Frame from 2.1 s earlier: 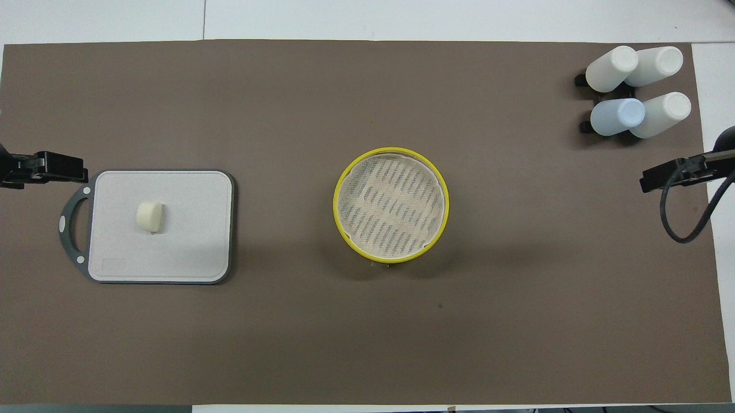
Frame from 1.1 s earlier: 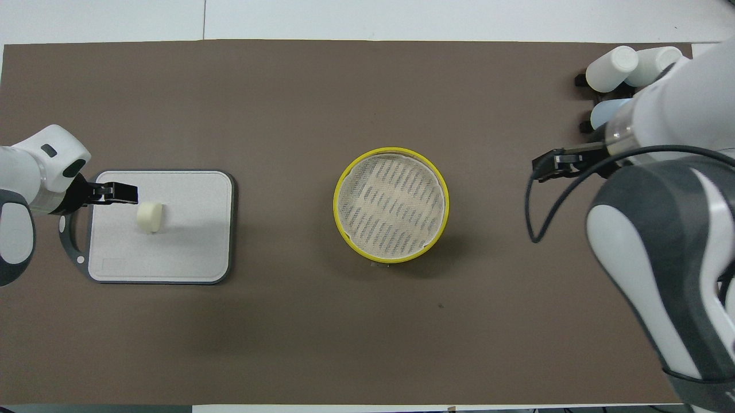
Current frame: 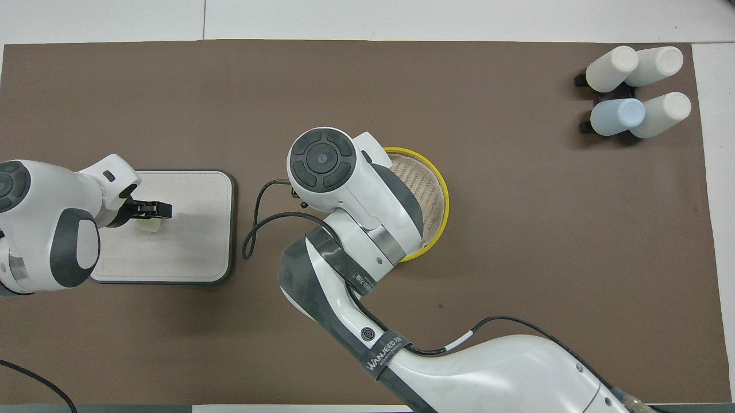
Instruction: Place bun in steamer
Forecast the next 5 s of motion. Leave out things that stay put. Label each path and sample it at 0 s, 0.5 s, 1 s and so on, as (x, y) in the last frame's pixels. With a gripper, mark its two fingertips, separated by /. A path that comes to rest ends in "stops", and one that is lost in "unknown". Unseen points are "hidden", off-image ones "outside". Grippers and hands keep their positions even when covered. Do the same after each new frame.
small white bun: (149, 217) (149, 216) (143, 199) (187, 195) (313, 209) hidden hidden hidden (395, 216) (395, 216) hidden
yellow-rimmed steamer lid: (390, 205) (391, 205) (396, 204) hidden (672, 104) (692, 126) (689, 140) (681, 141) (671, 137) (560, 159) (448, 190)
robot's left gripper: (165, 212)/(129, 212) (157, 211)/(141, 211) (146, 193)/(130, 193) (194, 186)/(178, 188) (321, 198)/(304, 202) (385, 197)/(370, 201) (399, 202)/(382, 207) (402, 215)/(383, 220) (393, 190)/(352, 201) (258, 114)/(212, 147) (99, 116)/(45, 152)
robot's right gripper: (362, 202)/(317, 196) (352, 200)/(326, 197) (346, 197)/(341, 196) (476, 133)/(471, 133) (623, 113)/(618, 113) (650, 132)/(645, 132) (644, 148)/(640, 148) (643, 152)/(638, 153) (630, 144)/(625, 145) (515, 145)/(510, 144) (382, 179)/(377, 178)

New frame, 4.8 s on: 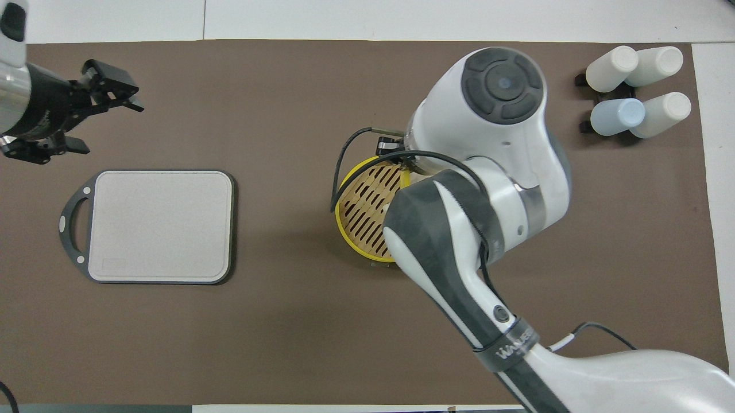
yellow-rimmed steamer lid: (465, 186) (411, 200) (391, 206) stops
robot's left gripper: (134, 105)/(85, 144) (54, 156)/outside (53, 188)/outside (74, 217)/(7, 218) (87, 217)/(22, 216) (95, 204)/(31, 202) (100, 203)/(36, 201) (92, 204)/(27, 202) stops
robot's right gripper: (413, 166)/(408, 165) (353, 189)/(349, 188) (336, 197)/(332, 196) (339, 193)/(335, 192) (341, 192)/(337, 191) (340, 194)/(336, 193) (359, 190)/(330, 183) (520, 151)/(467, 154) (651, 167)/(596, 172) (681, 175)/(623, 179) (687, 173)/(630, 175)

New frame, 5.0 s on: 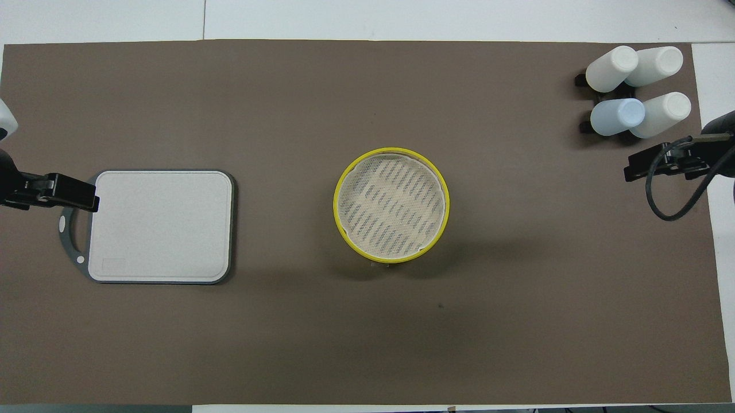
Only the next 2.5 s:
robot's right gripper: (687, 173)/(630, 175) (693, 173)/(635, 174) (704, 171)/(645, 176) stops

